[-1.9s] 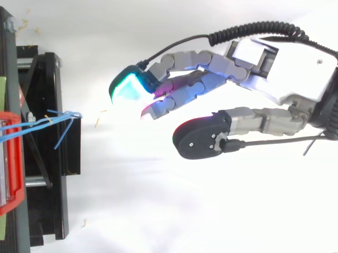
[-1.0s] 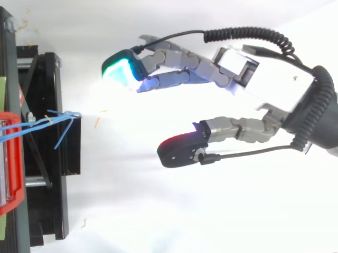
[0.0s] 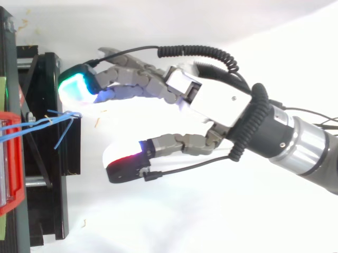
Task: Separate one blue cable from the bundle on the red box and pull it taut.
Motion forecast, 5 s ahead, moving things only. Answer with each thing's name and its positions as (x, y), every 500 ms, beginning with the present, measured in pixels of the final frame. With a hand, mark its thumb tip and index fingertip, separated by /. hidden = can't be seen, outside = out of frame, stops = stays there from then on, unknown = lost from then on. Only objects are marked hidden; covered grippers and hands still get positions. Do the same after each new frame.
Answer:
blue cable: (43, 126) (43, 126) (44, 126) (44, 128) (45, 131) (47, 131) (50, 131) (53, 134) (57, 136) (60, 129) (61, 116)
blue cable: (41, 121) (41, 121) (41, 122) (41, 125) (42, 130) (42, 130) (43, 131) (44, 134) (45, 137) (45, 132) (46, 121)
blue cable: (42, 126) (42, 126) (43, 126) (43, 127) (44, 131) (45, 130) (46, 133) (46, 138) (47, 141) (48, 138) (48, 131)
five-fingered robot hand: (104, 162)/(64, 103) (95, 162)/(58, 107) (89, 163)/(53, 111) (79, 165)/(43, 120) (74, 168)/(40, 133) (74, 156)/(42, 132) (72, 150)/(42, 134) (70, 151)/(45, 143) (73, 149)/(56, 148) (72, 141)/(59, 142) (68, 130)/(54, 127)

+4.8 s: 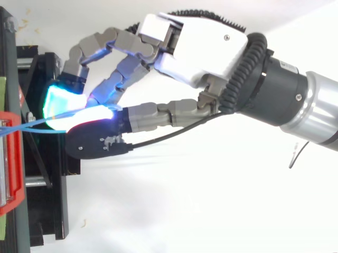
blue cable: (60, 117) (62, 115) (64, 114) (65, 114) (66, 113) (66, 115) (68, 117) (69, 118) (70, 119) (74, 120) (77, 122)
blue cable: (45, 122) (46, 121) (46, 120) (46, 120) (46, 120) (46, 121) (46, 123) (38, 120) (28, 116) (35, 122) (33, 116)
five-fingered robot hand: (67, 131)/(53, 128) (68, 129)/(55, 125) (70, 127)/(56, 123) (72, 124)/(61, 123) (71, 122)/(62, 124) (72, 129)/(63, 125) (77, 130)/(66, 127) (77, 129)/(66, 128) (75, 126)/(65, 130) (85, 129)/(74, 130) (94, 138)/(81, 134)

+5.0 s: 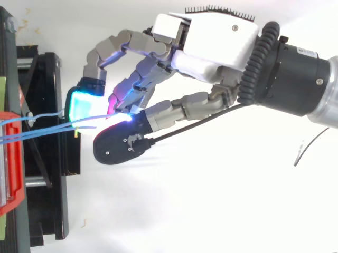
blue cable: (77, 122) (78, 122) (80, 122) (82, 123) (85, 126) (90, 131) (95, 139) (98, 145) (100, 147) (94, 147) (88, 147)
blue cable: (50, 131) (49, 133) (48, 136) (47, 136) (46, 137) (45, 140) (45, 144) (44, 149) (49, 152) (50, 150) (50, 146)
five-fingered robot hand: (94, 138)/(81, 134) (92, 136)/(81, 134) (89, 133)/(80, 134) (89, 133)/(81, 134) (91, 135)/(84, 135) (101, 139)/(96, 140) (115, 145)/(110, 149) (123, 151)/(120, 156) (135, 152)/(130, 157) (131, 158)/(123, 163) (125, 164)/(115, 169)

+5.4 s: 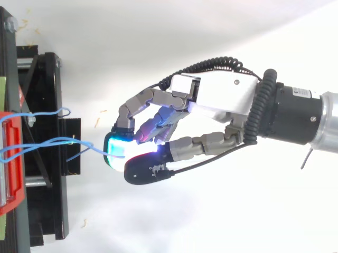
blue cable: (88, 147) (88, 147) (88, 147) (88, 148) (88, 149) (88, 151) (88, 152) (88, 153) (88, 154) (88, 155) (88, 157)
blue cable: (50, 145) (49, 145) (49, 145) (49, 145) (50, 146) (50, 147) (51, 148) (51, 149) (51, 149) (52, 150) (53, 152)
five-fingered robot hand: (125, 164)/(115, 169) (125, 164)/(115, 169) (125, 165)/(115, 170) (125, 167)/(115, 171) (125, 169)/(115, 172) (125, 171)/(116, 174) (125, 173)/(116, 176) (125, 174)/(116, 177) (125, 175)/(116, 177) (125, 177)/(116, 178) (126, 180)/(116, 180)

